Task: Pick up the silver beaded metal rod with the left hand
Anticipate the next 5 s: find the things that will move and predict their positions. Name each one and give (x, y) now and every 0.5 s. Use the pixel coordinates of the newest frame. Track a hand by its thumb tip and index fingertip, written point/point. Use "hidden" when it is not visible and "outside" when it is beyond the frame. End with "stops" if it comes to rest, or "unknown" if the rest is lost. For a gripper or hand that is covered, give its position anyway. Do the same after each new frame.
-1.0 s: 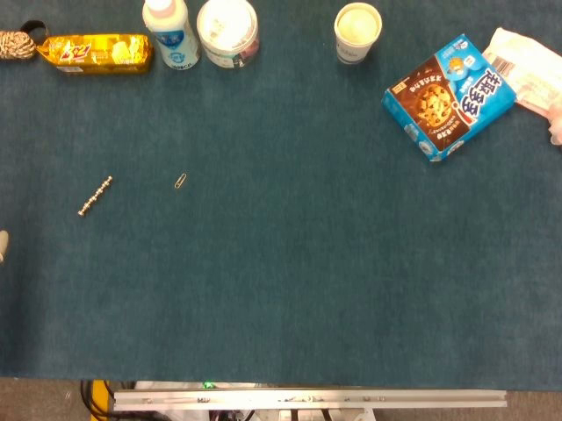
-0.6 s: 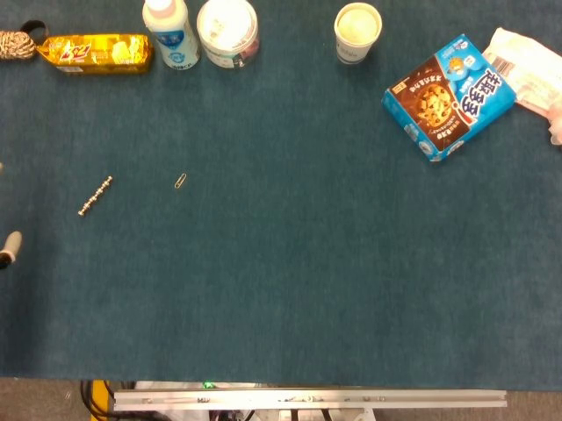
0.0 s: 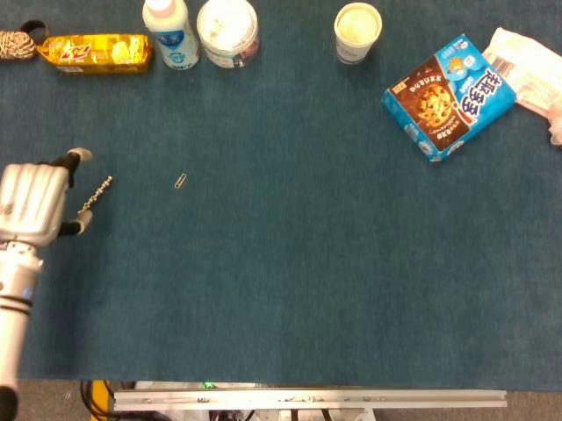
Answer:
silver beaded metal rod: (96, 196) (96, 196) (96, 196) (96, 196) (97, 198) (99, 203) stops
left robot hand: (89, 213)/(90, 155) (97, 203)/(95, 160) (104, 207)/(100, 172) (99, 193)/(101, 171) (102, 196)/(104, 178) (112, 205)/(116, 186) (118, 208)/(120, 190) (119, 207)/(119, 191) (119, 207)/(119, 192) stops

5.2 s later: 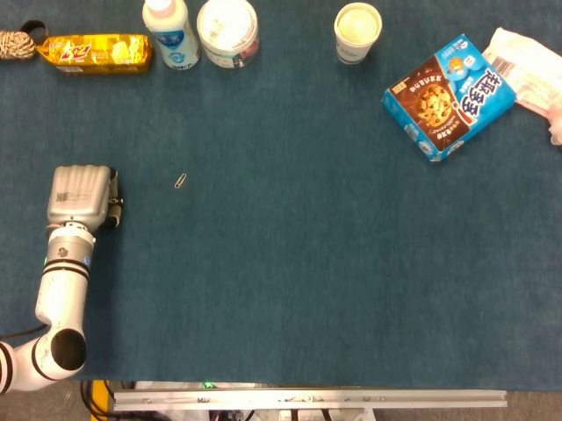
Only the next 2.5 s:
silver beaded metal rod: (100, 206) (102, 204) (100, 197) (113, 191) (152, 190) (177, 186)
left robot hand: (117, 206)/(115, 196) (119, 204)/(116, 196) (118, 197)/(114, 188) (132, 191)/(128, 181) (170, 189)/(167, 179) (194, 183)/(191, 173)

